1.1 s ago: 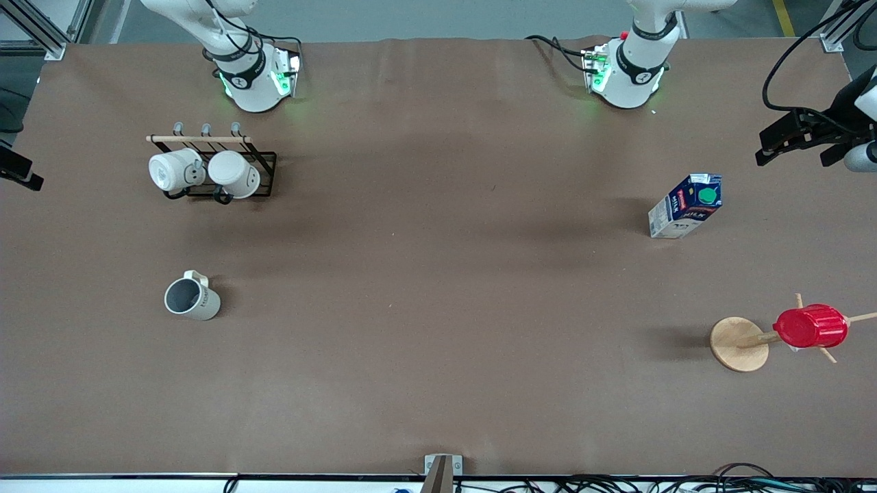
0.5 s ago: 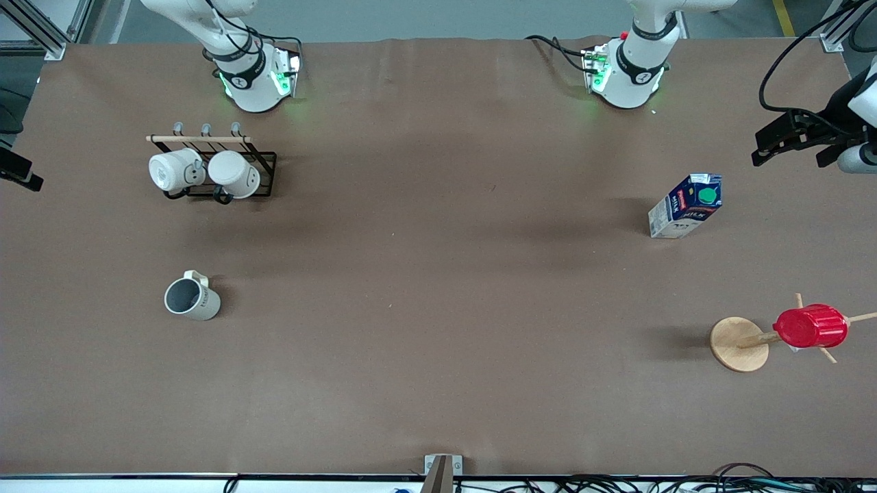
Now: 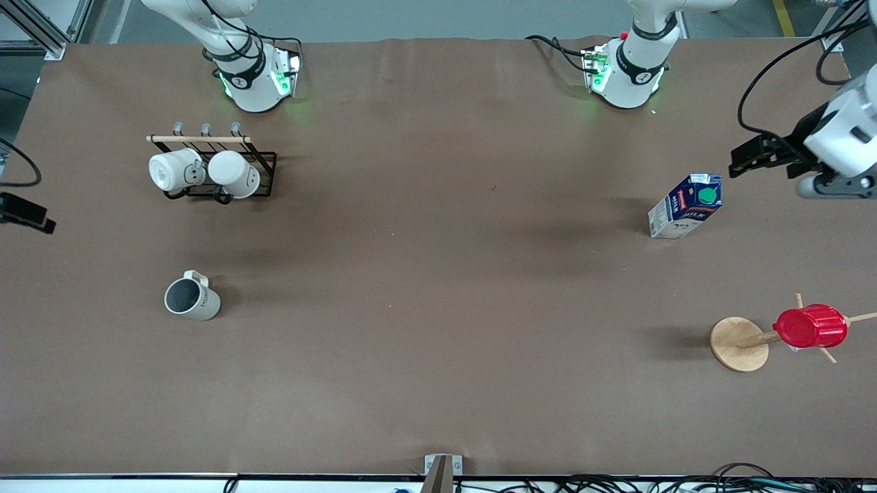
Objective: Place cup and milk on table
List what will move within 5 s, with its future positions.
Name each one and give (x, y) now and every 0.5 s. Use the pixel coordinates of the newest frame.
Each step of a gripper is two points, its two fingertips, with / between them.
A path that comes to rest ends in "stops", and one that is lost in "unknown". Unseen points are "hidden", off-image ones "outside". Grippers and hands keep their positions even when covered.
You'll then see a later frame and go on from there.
grey-white mug: (192, 296) (192, 296) (192, 296) (192, 296) (192, 296) (233, 288) (282, 278) (334, 269) (397, 261) (418, 258) (425, 257)
blue and white milk carton: (684, 207) (684, 207) (684, 207) (684, 207) (684, 207) (682, 218) (681, 231) (660, 243) (590, 250) hidden hidden
robot's left gripper: (734, 173)/(788, 174) (703, 187)/(749, 187) (697, 196)/(739, 195) (689, 191)/(728, 191) (681, 192)/(718, 192) (687, 205)/(708, 205) (694, 210)/(711, 211) (676, 239)/(694, 240) (595, 236)/(614, 238) (518, 240)/(535, 241) (480, 236)/(496, 236)
robot's right gripper: outside/(50, 227) (75, 285)/(121, 286) (116, 302)/(157, 301) (145, 299)/(182, 298) (163, 302)/(182, 302) (176, 301)/(178, 300) (220, 280)/(222, 280) (326, 272)/(328, 272) (381, 262)/(382, 262) (408, 259)/(410, 259) (392, 261)/(416, 260)

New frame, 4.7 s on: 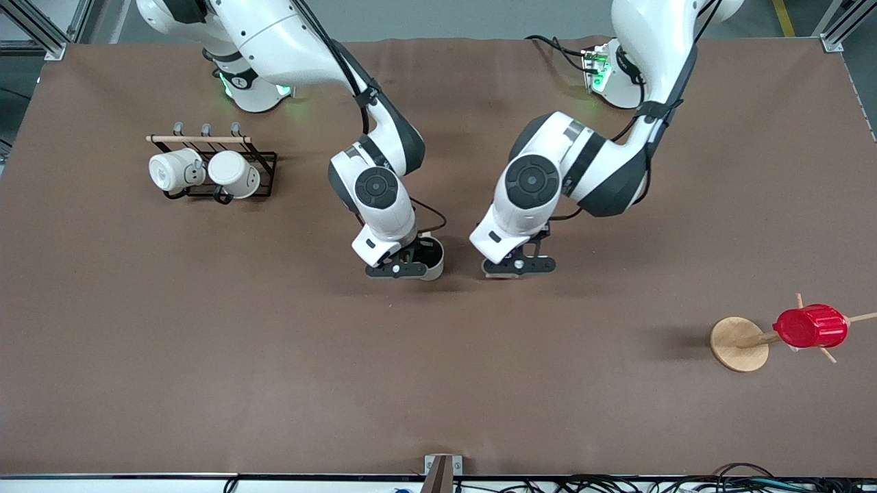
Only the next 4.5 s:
robot's left gripper: (500, 240)/(517, 240) (475, 235)/(491, 235) (469, 232)/(484, 232) (469, 234)/(484, 234) (453, 234)/(495, 233) (517, 205)/(566, 202) (621, 185)/(672, 181) (686, 170)/(739, 166) (714, 165)/(771, 163) (719, 170)/(777, 169)
robot's right gripper: (406, 259)/(413, 258) (364, 258)/(399, 260) (230, 246)/(274, 257) (112, 222)/(161, 233) (27, 171)/(81, 180) outside/(56, 174) stops

